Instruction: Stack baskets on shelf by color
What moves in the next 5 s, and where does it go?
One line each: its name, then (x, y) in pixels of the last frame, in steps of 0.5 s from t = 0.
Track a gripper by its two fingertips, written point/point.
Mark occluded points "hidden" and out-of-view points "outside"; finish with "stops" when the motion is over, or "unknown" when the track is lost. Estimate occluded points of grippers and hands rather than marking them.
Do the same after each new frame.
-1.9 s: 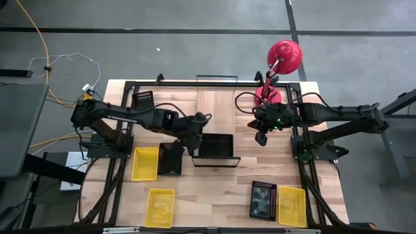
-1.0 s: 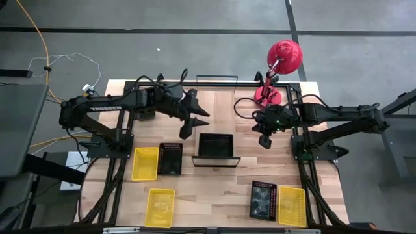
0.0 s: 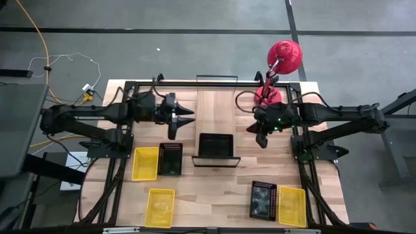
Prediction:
black plastic basket: (170, 159) (170, 159) (170, 159) (170, 159) (170, 159) (176, 141) (185, 111) (197, 99) (214, 114) (212, 119) (206, 113)
robot's left gripper: (193, 114)/(194, 120) (183, 115)/(184, 122) (168, 133)/(169, 138) (173, 139)/(173, 148) (173, 142)/(172, 152) (174, 138)/(174, 139) (168, 94)/(168, 94) (188, 87)/(188, 87) (201, 106)/(201, 106) (199, 115)/(199, 115) (190, 104)/(190, 104)
robot's right gripper: (247, 130)/(247, 130) (243, 128)/(243, 128) (242, 128)/(242, 128) (246, 134)/(246, 134) (248, 131)/(248, 131) (248, 131)/(248, 131) (248, 130)/(248, 130) (248, 124)/(248, 124) (249, 121)/(249, 121) (249, 121)/(249, 121) (247, 126)/(247, 126)

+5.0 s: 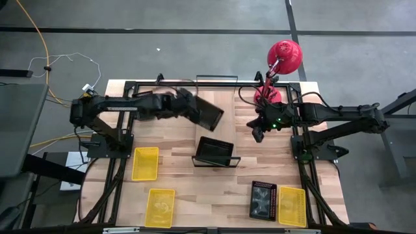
black plastic basket: (206, 113) (190, 86) (186, 84) (185, 83) (185, 83) (185, 82) (186, 85) (189, 101) (196, 110) (204, 115) (212, 121)
robot's left gripper: (190, 104)/(190, 104) (177, 79)/(177, 79) (172, 77)/(172, 77) (172, 78)/(172, 78) (171, 77)/(171, 77) (171, 76)/(171, 76) (171, 77)/(171, 77) (177, 98)/(177, 98) (188, 118)/(188, 118) (197, 116)/(197, 116) (199, 122)/(199, 122)
robot's right gripper: (247, 126)/(247, 126) (245, 154)/(245, 154) (242, 149)/(242, 149) (236, 149)/(236, 149) (234, 151)/(234, 151) (231, 139)/(231, 139) (242, 134)/(242, 134) (251, 133)/(251, 133) stops

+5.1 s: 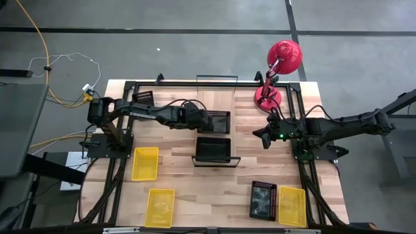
robot's left gripper: (200, 122)/(200, 122) (199, 122)/(201, 122) (192, 113)/(199, 114) (184, 93)/(190, 97) (178, 101)/(179, 107) (178, 102)/(179, 109) (177, 100)/(179, 107) (171, 108)/(173, 116) (163, 111)/(165, 119) (153, 117)/(157, 124) (142, 122)/(146, 128)
robot's right gripper: (253, 133)/(253, 133) (253, 133)/(253, 133) (253, 133)/(253, 133) (252, 134)/(252, 134) (249, 131)/(249, 131) (249, 138)/(249, 136) (254, 139)/(252, 133) (253, 127)/(252, 121) stops

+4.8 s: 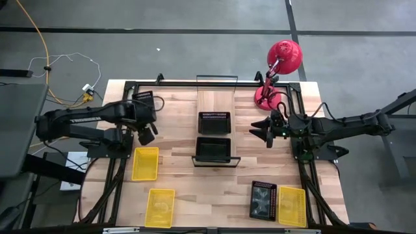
black plastic basket: (144, 106) (144, 106) (144, 106) (144, 106) (144, 106) (144, 106) (176, 108) (209, 109) (212, 113) (215, 116) (216, 117)
robot's left gripper: (144, 126)/(148, 132) (143, 122)/(147, 129) (139, 120)/(143, 126) (149, 112)/(153, 118) (145, 112)/(148, 119) (146, 115)/(146, 117) (164, 100)/(164, 100) (194, 114)/(194, 114) (204, 117)/(204, 117) (201, 121)/(201, 121) (200, 121)/(200, 121)

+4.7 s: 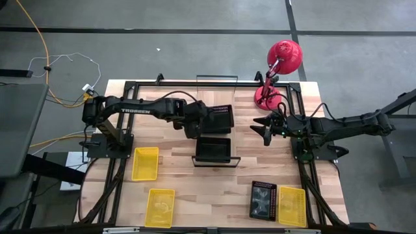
robot's left gripper: (201, 121)/(201, 121) (200, 122)/(200, 122) (201, 121)/(200, 121) (202, 120)/(201, 121) (206, 118)/(203, 120) (205, 114)/(201, 117) (200, 116)/(200, 116) (193, 102)/(193, 102) (208, 107)/(208, 107) (206, 107)/(206, 107) (202, 103)/(202, 103)
robot's right gripper: (250, 126)/(253, 120) (250, 125)/(253, 120) (250, 125)/(253, 119) (250, 125)/(253, 119) (250, 125)/(253, 120) (250, 125)/(253, 119) (249, 130)/(249, 130) (246, 126)/(246, 126) (240, 126)/(240, 126) (235, 128)/(235, 128) (231, 131)/(231, 131)

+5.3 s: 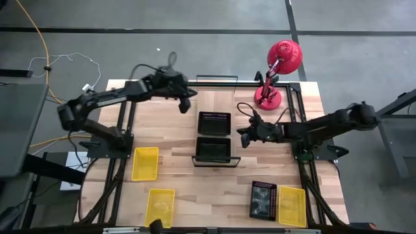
black plastic basket: (263, 201) (263, 201) (263, 201) (263, 201) (264, 195) (252, 168) (220, 123) (215, 120) stops
robot's left gripper: (197, 94)/(197, 94) (183, 99)/(183, 99) (177, 97)/(177, 97) (177, 97)/(177, 97) (177, 97)/(177, 97) (176, 95)/(176, 95) (160, 83)/(160, 83) (157, 82)/(157, 82) stops
robot's right gripper: (237, 131)/(237, 131) (259, 163)/(259, 163) (266, 182)/(266, 177) (264, 191)/(265, 181) (266, 182)/(266, 181) (253, 151)/(253, 151) (229, 127)/(229, 127) (226, 127)/(226, 127) (229, 127)/(229, 127) (227, 126)/(229, 126) (229, 119)/(236, 120)

